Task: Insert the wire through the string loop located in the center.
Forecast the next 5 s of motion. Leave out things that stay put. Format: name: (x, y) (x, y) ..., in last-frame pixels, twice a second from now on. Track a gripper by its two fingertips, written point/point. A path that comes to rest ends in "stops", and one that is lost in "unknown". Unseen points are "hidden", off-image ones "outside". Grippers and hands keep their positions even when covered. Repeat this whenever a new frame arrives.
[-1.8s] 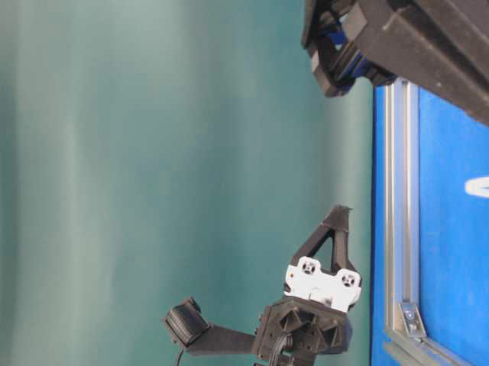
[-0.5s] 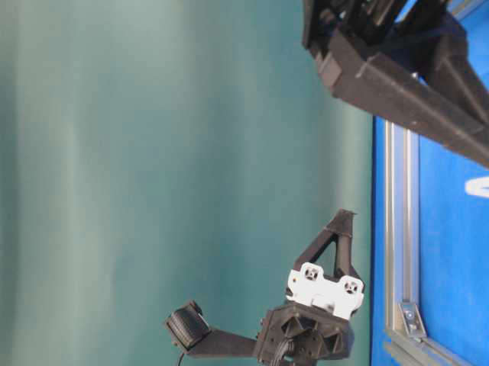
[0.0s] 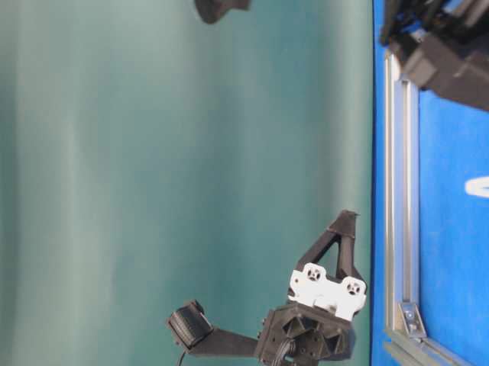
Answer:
left gripper: (351, 213)/(348, 211) (355, 213)/(351, 212) (357, 213)/(353, 212) (359, 213)/(355, 212) (361, 214)/(358, 213) (362, 216)/(358, 214) (363, 215)/(359, 214) (364, 215)/(360, 213) (366, 216)/(362, 214) (370, 218)/(366, 216) (374, 220)/(370, 217)

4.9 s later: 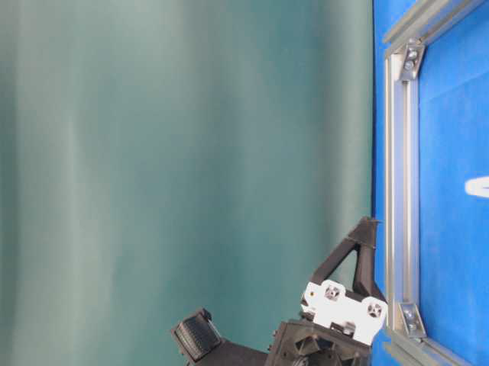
black USB wire: hidden hidden hidden (473, 122) (473, 122) (473, 122) (474, 122) (474, 123) (482, 167) (487, 223) (486, 240)
right gripper: outside outside outside (461, 50)/(468, 48) (461, 50)/(468, 48) (461, 50)/(468, 48) (462, 51)/(468, 48) (463, 51)/(469, 49) (476, 99)/(481, 96) (482, 160)/(487, 157) (480, 179)/(487, 176)

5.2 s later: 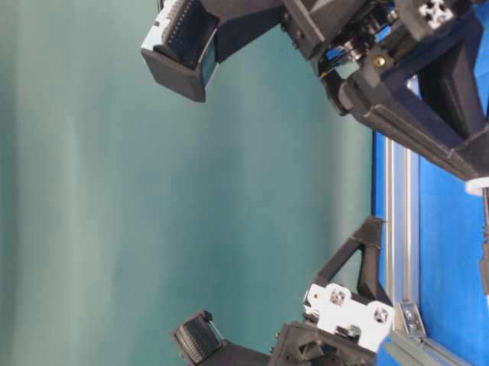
black USB wire: (486, 240) (486, 240) hidden hidden hidden hidden (487, 198) stops
left gripper: (380, 219)/(375, 217) (448, 223)/(439, 220) (487, 231)/(486, 228) (487, 230)/(487, 227) (487, 242)/(486, 229) (487, 252)/(486, 231) (487, 264)/(487, 242) (487, 278)/(486, 254) stops

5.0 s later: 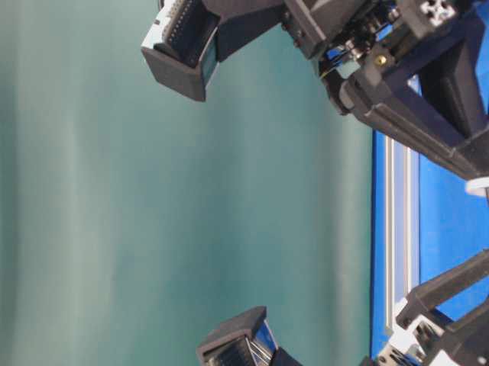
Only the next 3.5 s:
black USB wire: (487, 198) (487, 200) (487, 201) (487, 200) (487, 198) (487, 191) (475, 278) hidden
left gripper: (487, 275)/(486, 251) (487, 274)/(487, 256) (487, 259)/(487, 257) (487, 258)/(487, 256) (487, 257)/(487, 255) (487, 259)/(487, 257) outside outside
right gripper: (481, 180)/(487, 177) (481, 180)/(487, 177) (481, 179)/(487, 176) (481, 179)/(487, 176) (473, 180)/(487, 172) (468, 176)/(487, 158) (438, 134)/(487, 112) (432, 132)/(485, 107)

